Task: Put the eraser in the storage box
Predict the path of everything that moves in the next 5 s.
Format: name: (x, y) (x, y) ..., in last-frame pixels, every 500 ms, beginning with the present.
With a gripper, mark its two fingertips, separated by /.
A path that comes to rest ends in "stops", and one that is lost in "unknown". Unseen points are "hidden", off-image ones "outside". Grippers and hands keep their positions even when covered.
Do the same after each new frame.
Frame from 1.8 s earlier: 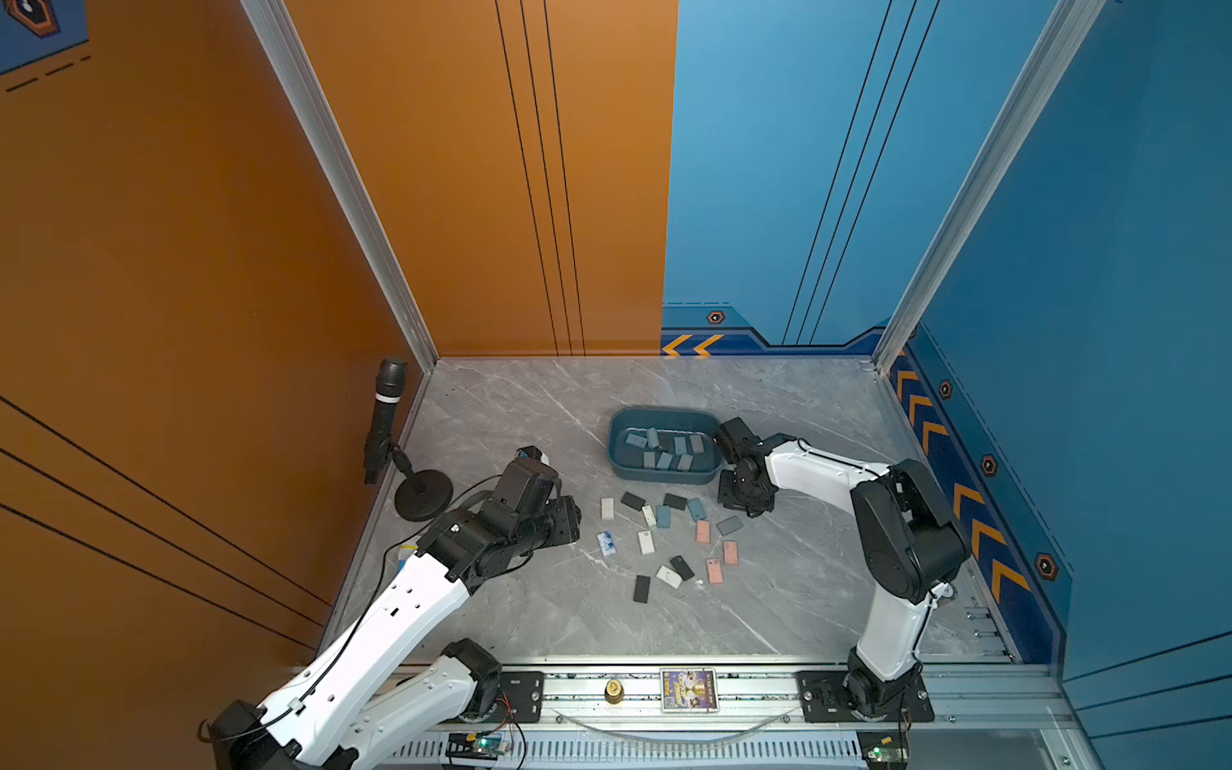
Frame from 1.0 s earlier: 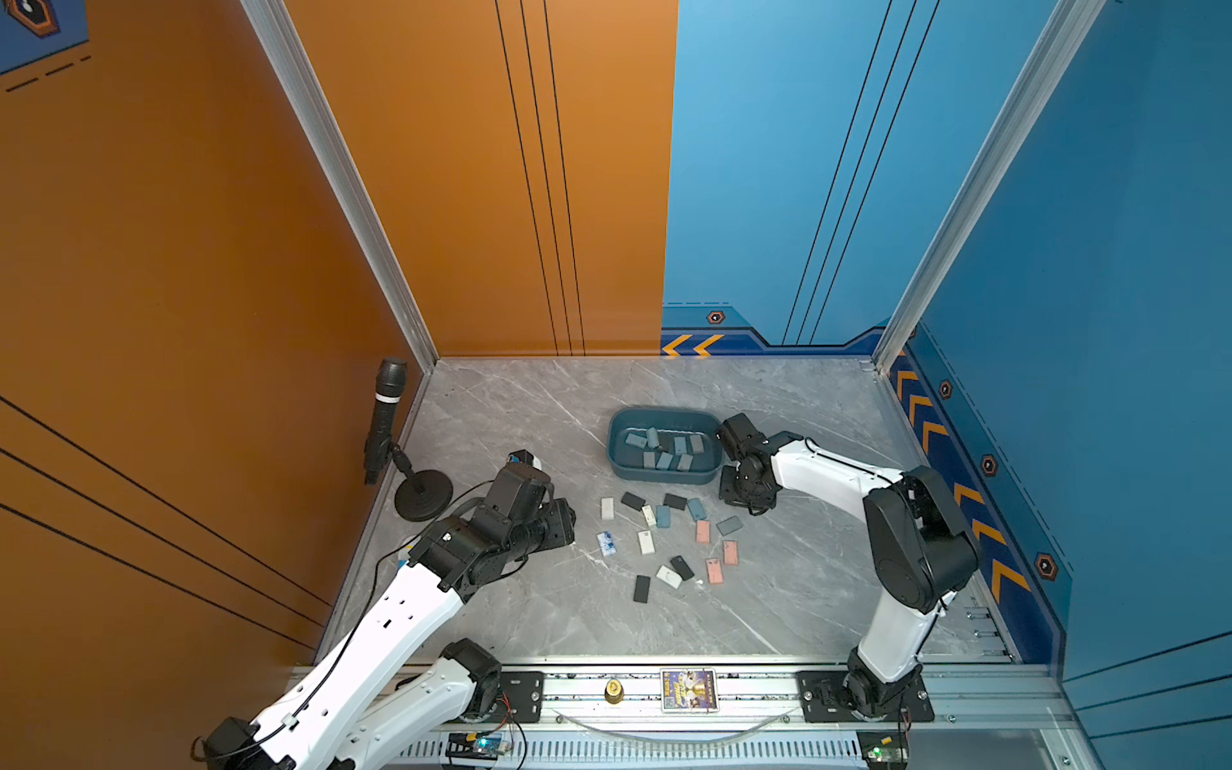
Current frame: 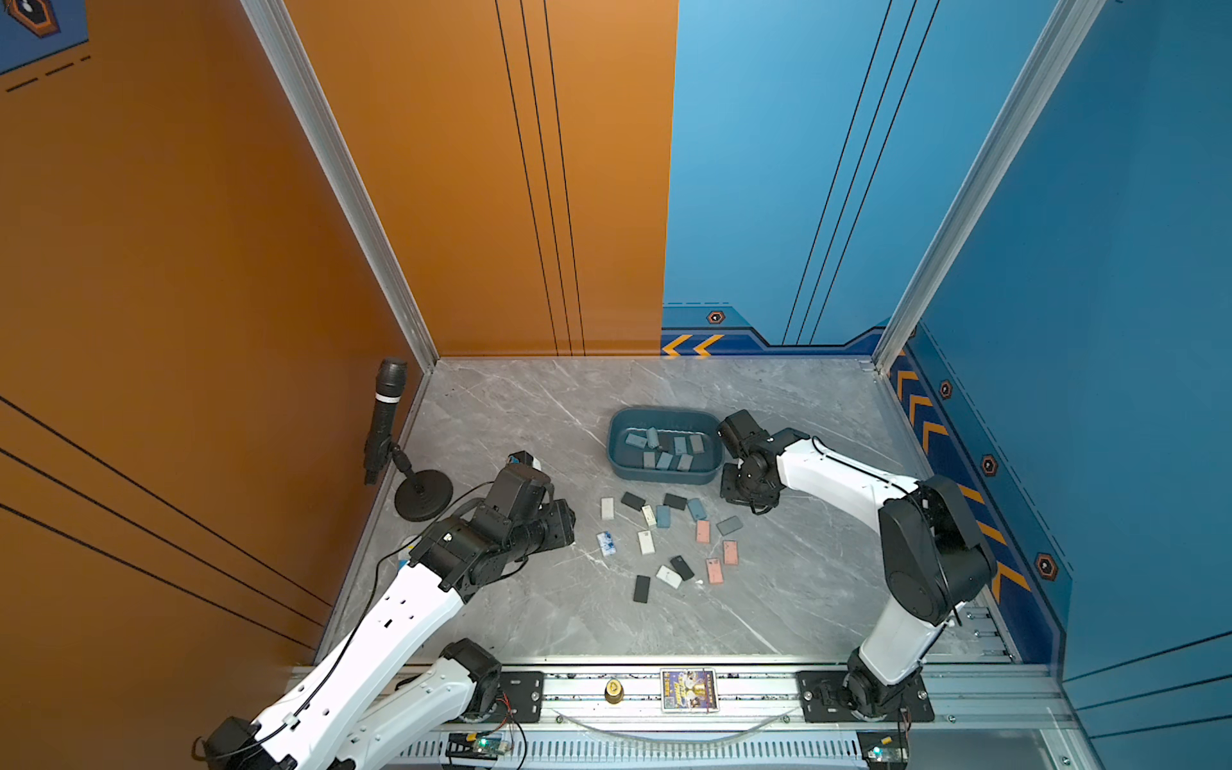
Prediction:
robot's left gripper: (545, 524)/(573, 517) (542, 529)/(569, 522) (543, 534)/(571, 526) (544, 534)/(571, 526) (544, 534)/(571, 526) (548, 540)/(576, 531) (575, 549)/(608, 545) (590, 549)/(625, 546) (589, 549)/(623, 546) (592, 551)/(621, 547) (593, 553)/(609, 551)
robot's right gripper: (734, 497)/(744, 499) (709, 457)/(720, 459) (670, 443)/(680, 443) (663, 451)/(672, 451) (658, 450)/(676, 451) (660, 431)/(684, 433) (705, 435)/(735, 437) (754, 474)/(786, 481) (772, 487)/(803, 497) stops

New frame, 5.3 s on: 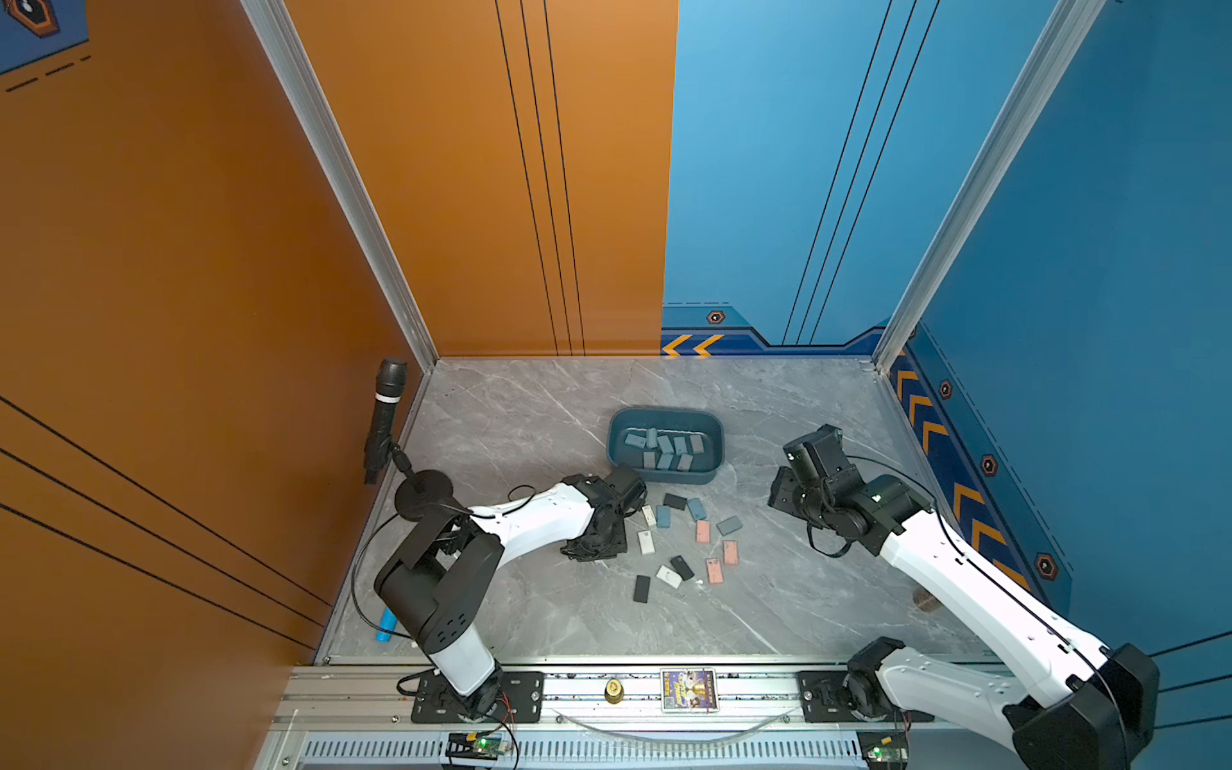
robot's left gripper: (595, 553)/(605, 552) (598, 532)/(608, 530) (619, 458)/(627, 457) (637, 441)/(644, 440) (636, 444)/(644, 444) (634, 444)/(649, 443) (633, 411)/(650, 410) (618, 426)/(635, 425) (605, 472)/(623, 471) (605, 484)/(624, 483) (607, 488)/(626, 487)
robot's right gripper: (773, 486)/(804, 498) (770, 488)/(801, 499) (768, 489)/(798, 500) (773, 492)/(803, 505) (774, 494)/(804, 506) (773, 494)/(803, 506) (754, 504)/(785, 514) (724, 531)/(754, 537) (720, 544)/(750, 550) stops

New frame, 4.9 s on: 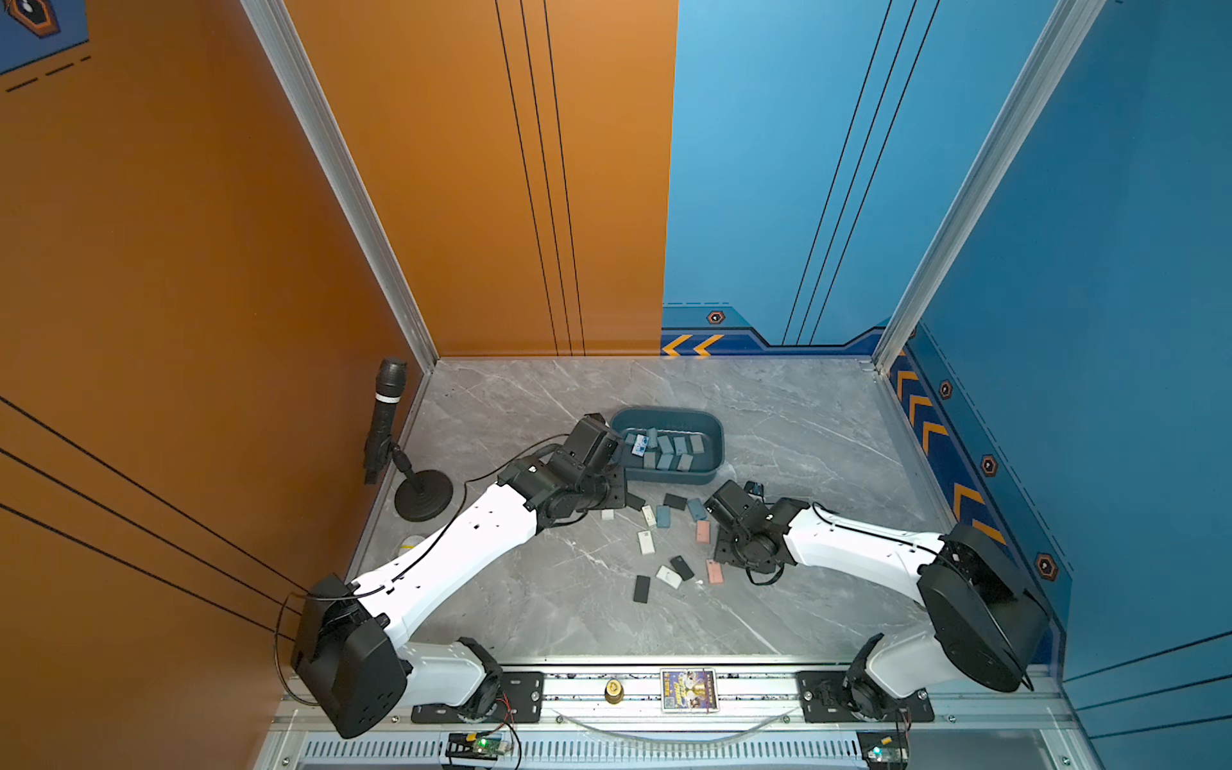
robot's left gripper: (607, 488)/(626, 487) (608, 490)/(626, 489) (608, 489)/(626, 489) (601, 498)/(620, 497) (585, 502)/(604, 501) (573, 513)/(593, 511) (571, 513)/(590, 511) (572, 515)/(591, 512) (578, 522)/(597, 521) (583, 536)/(606, 536) (595, 524)/(621, 525)
robot's right gripper: (721, 550)/(747, 557) (726, 555)/(741, 559) (730, 551)/(741, 554) (733, 494)/(743, 496) (706, 456)/(716, 457) (686, 446)/(694, 447) (680, 446)/(693, 447) (680, 435)/(698, 437) (704, 440)/(726, 442) (718, 507)/(742, 509) (722, 537)/(746, 541)

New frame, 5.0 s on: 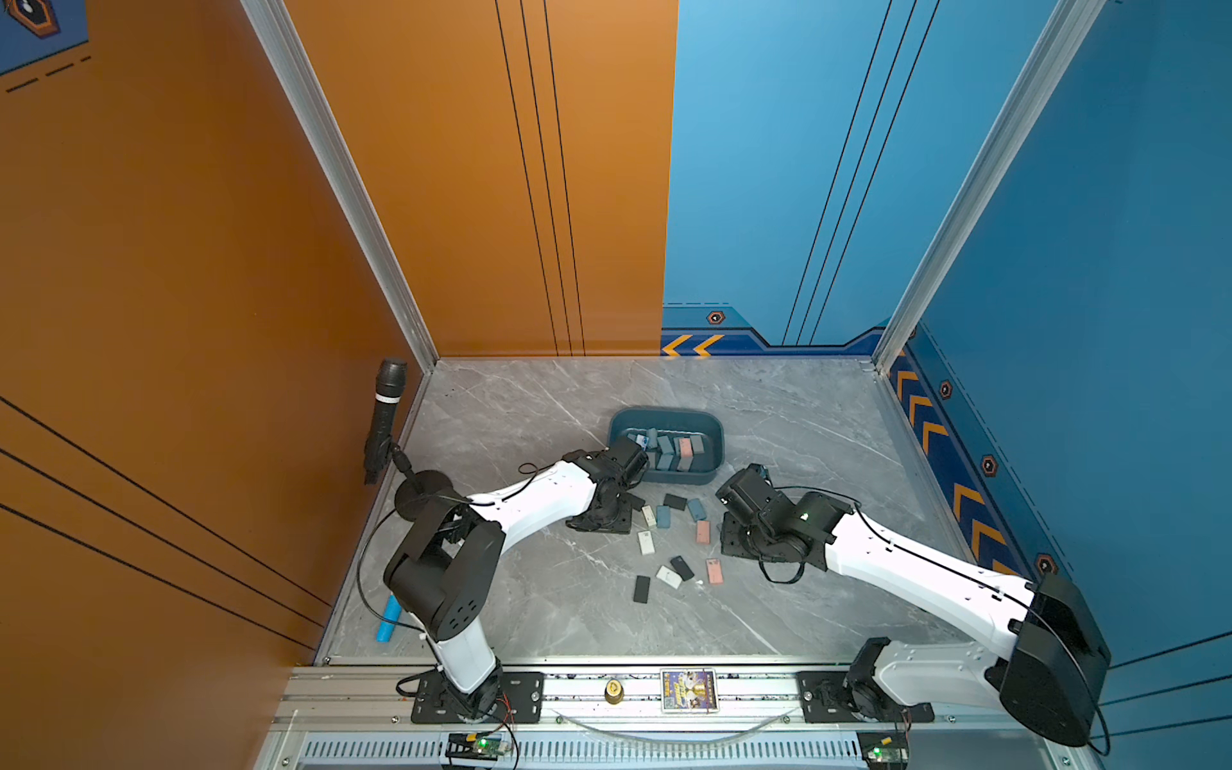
robot's left gripper: (595, 524)/(621, 525) (595, 513)/(621, 513) (597, 511)/(620, 510) (593, 511)/(610, 510) (592, 515)/(601, 514) (589, 497)/(598, 496) (612, 441)/(622, 440) (628, 441)/(637, 441) (631, 438)/(640, 438) stops
robot's right gripper: (722, 537)/(746, 541) (723, 536)/(746, 540) (724, 533)/(748, 537) (727, 532)/(751, 537) (727, 532)/(751, 537) (727, 532)/(751, 537) (731, 533)/(755, 539) (748, 533)/(771, 541) stops

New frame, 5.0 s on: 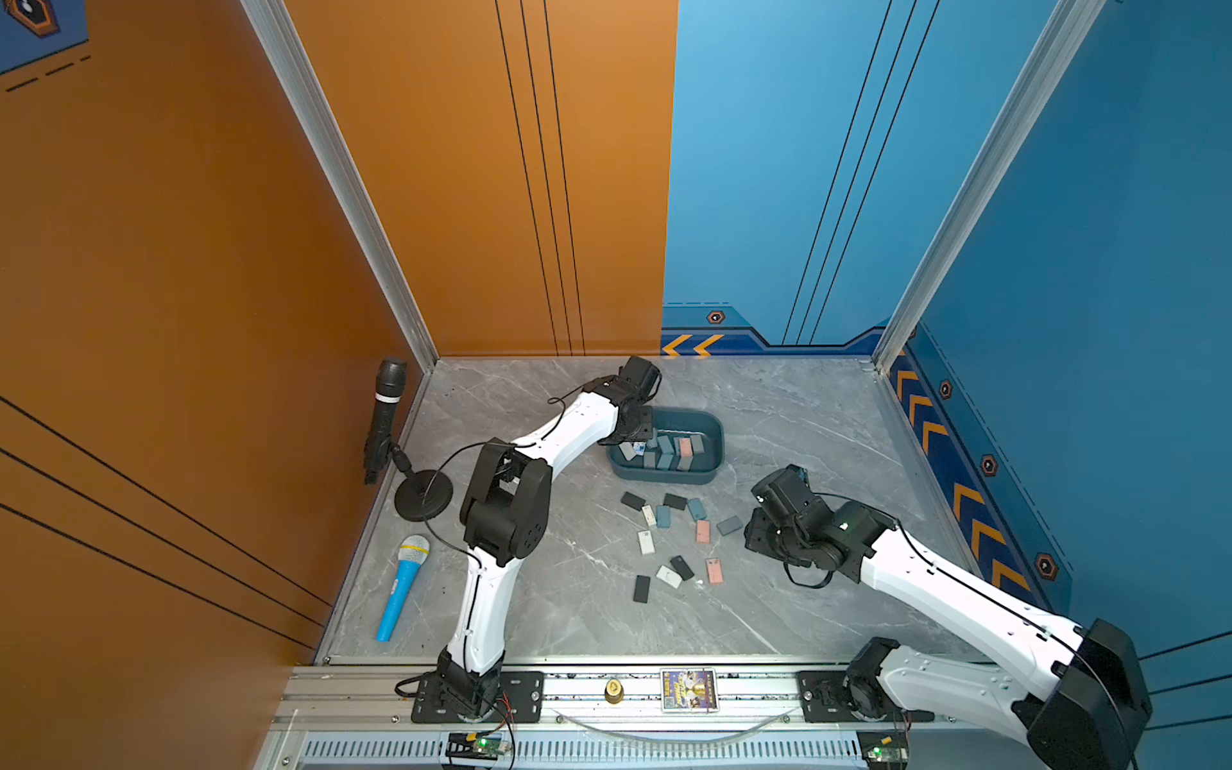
black eraser: (681, 566) (681, 566) hidden hidden hidden hidden hidden hidden hidden hidden (676, 437)
robot's left gripper: (624, 431)/(640, 431) (608, 411)/(627, 409) (577, 450)/(598, 447) (571, 462)/(592, 458) (569, 463)/(591, 459) (569, 463)/(591, 459) (567, 465)/(589, 461) (567, 466)/(588, 462) (561, 471)/(583, 467) (556, 485)/(577, 479) (558, 489)/(580, 484)
robot's right gripper: (745, 532)/(769, 541) (690, 555)/(717, 556) (674, 567)/(701, 565) (672, 571)/(696, 568) (677, 569)/(689, 567) (675, 569)/(692, 567) (678, 568)/(691, 567) (687, 558)/(690, 558) (680, 495)/(683, 495) (665, 435)/(667, 435) (671, 437)/(673, 438)

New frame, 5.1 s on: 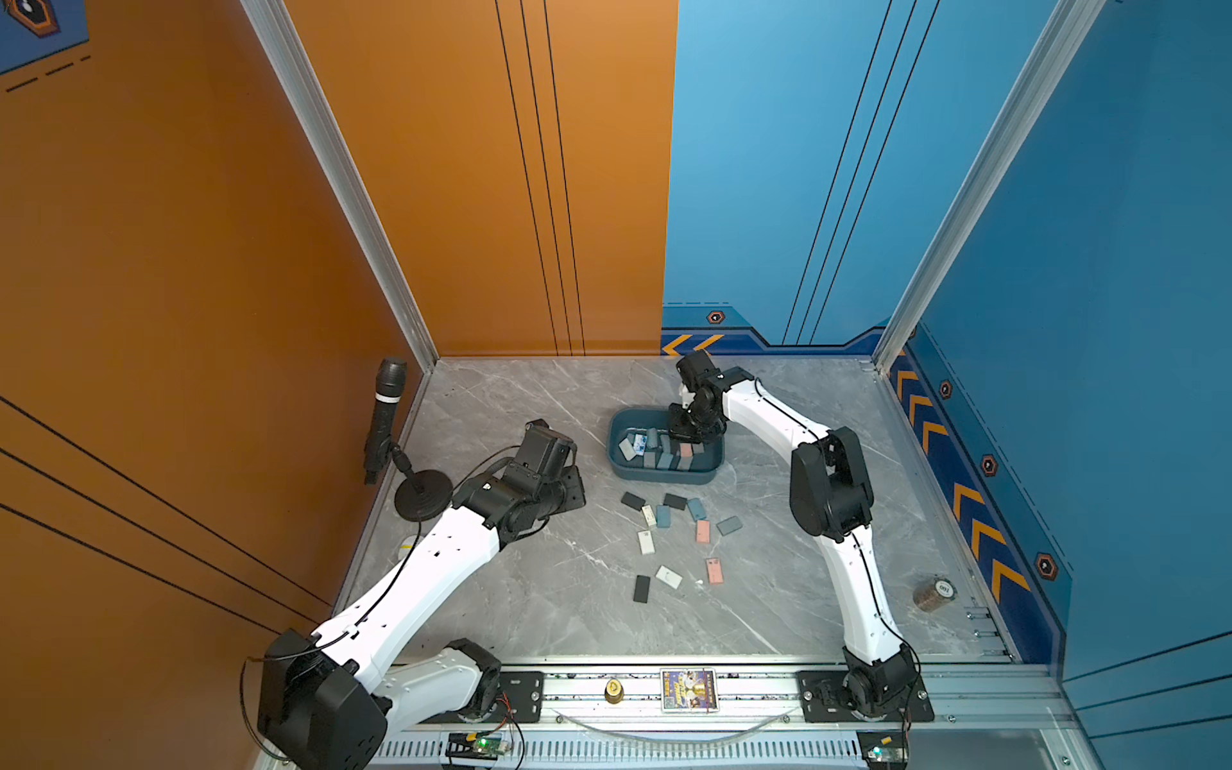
robot's left gripper: (559, 490)/(580, 485) (560, 491)/(581, 485) (566, 495)/(588, 489) (598, 535)/(625, 534) (616, 576)/(644, 583) (621, 588)/(653, 598) (624, 595)/(655, 605) (632, 598)/(646, 602) (635, 595)/(645, 598) (637, 583)/(647, 586) (641, 517)/(650, 518)
robot's right gripper: (672, 438)/(677, 439) (674, 441)/(685, 443) (683, 414)/(697, 417) (710, 444)/(726, 446) (734, 473)/(753, 476) (750, 486)/(769, 491) (755, 489)/(774, 494) stops

